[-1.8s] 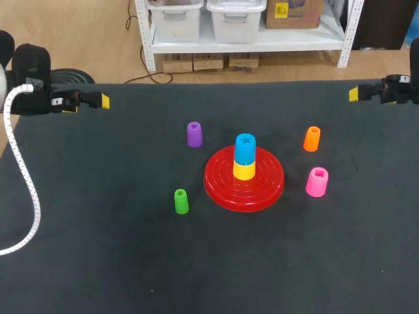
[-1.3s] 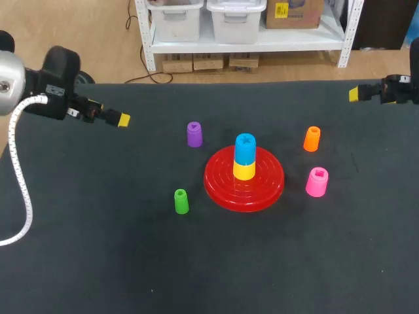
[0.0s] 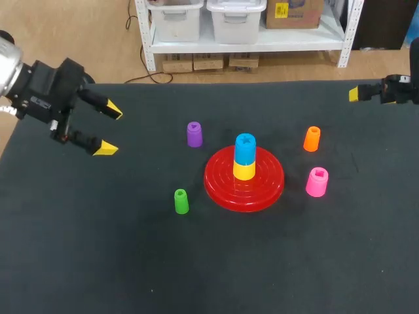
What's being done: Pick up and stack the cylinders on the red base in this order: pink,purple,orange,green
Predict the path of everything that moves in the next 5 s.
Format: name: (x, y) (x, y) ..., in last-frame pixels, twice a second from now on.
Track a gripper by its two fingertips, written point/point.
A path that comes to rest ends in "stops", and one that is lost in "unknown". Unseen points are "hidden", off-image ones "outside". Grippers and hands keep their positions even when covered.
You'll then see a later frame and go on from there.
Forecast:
robot's right gripper: (352, 97)/(381, 99) (352, 97)/(381, 99) (351, 95)/(380, 94) (281, 80)/(309, 62) (269, 79)/(296, 60) (290, 106)/(324, 86) (313, 128)/(348, 115) (308, 158)/(344, 146) (309, 180)/(344, 165) (309, 186)/(344, 174) (306, 189)/(340, 176)

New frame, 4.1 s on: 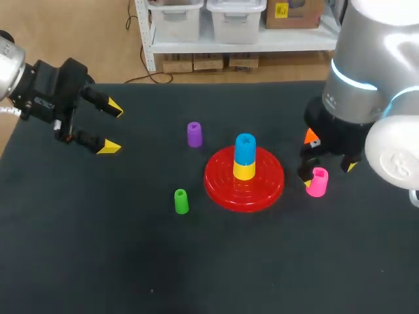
pink cylinder: (317, 183) (317, 183) (317, 183) (317, 183) (316, 183) (313, 163) (301, 128) (277, 122) (253, 128) (249, 131) (246, 133)
robot's right gripper: (309, 183)/(344, 169) (309, 187)/(344, 175) (305, 189)/(340, 175) (303, 189)/(337, 175) (312, 186)/(326, 180) (310, 171)/(325, 166) (303, 126)/(317, 119) (273, 124)/(284, 116) (254, 130)/(263, 121) (248, 133)/(257, 124) (248, 135)/(257, 125)

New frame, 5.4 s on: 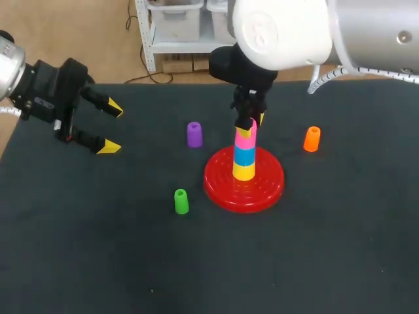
robot's right gripper: (247, 135)/(255, 125) (247, 138)/(255, 127) (243, 134)/(253, 124) (257, 122)/(282, 101) (273, 102)/(299, 80) (242, 97)/(261, 70) (210, 107)/(224, 83) (194, 121)/(208, 95) (190, 134)/(203, 109) (189, 142)/(200, 117) (187, 142)/(198, 118)

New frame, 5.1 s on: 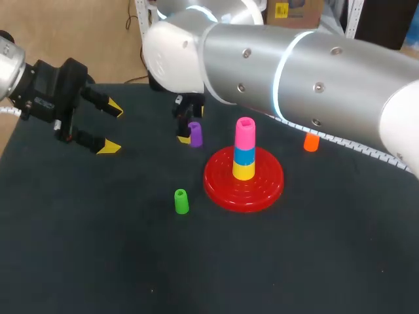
purple cylinder: (194, 134) (194, 134) (194, 134) (194, 134) (194, 134) (194, 134) (194, 134) (194, 136) (200, 120) (212, 91) (228, 70)
robot's right gripper: (187, 141)/(198, 116) (186, 137)/(198, 114) (188, 136)/(200, 113) (187, 140)/(201, 117) (188, 144)/(202, 121) (188, 146)/(202, 123) (189, 146)/(202, 125) (192, 140)/(198, 132) (192, 137)/(197, 129) (203, 100)/(209, 90) (231, 65)/(237, 56)

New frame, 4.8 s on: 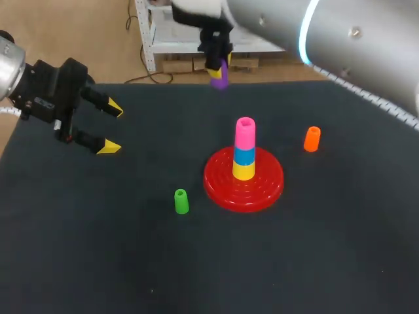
purple cylinder: (219, 74) (243, 63) (263, 89) (259, 96) (255, 102) (251, 107) (249, 108) (249, 111) (247, 112) stops
robot's right gripper: (219, 75)/(225, 65) (243, 66)/(249, 57) (262, 91)/(268, 80) (258, 98)/(264, 87) (254, 104)/(259, 94) (252, 109)/(257, 99) (250, 110)/(255, 101) (249, 114)/(254, 104) (249, 112)/(253, 102) (247, 116)/(252, 106) (247, 117)/(251, 107)

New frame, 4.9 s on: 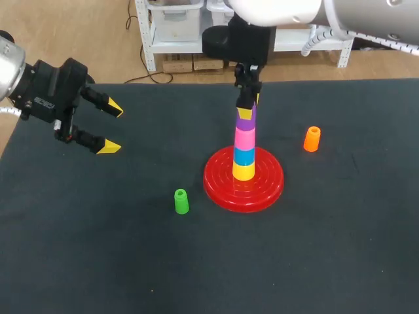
robot's right gripper: (247, 117)/(251, 107) (247, 118)/(251, 109) (246, 118)/(250, 110) (246, 119)/(251, 111) (247, 122)/(252, 113) (242, 126)/(251, 111) (253, 112)/(270, 89) (287, 94)/(312, 73) (298, 100)/(325, 85) (300, 114)/(328, 101) (305, 130)/(334, 117)

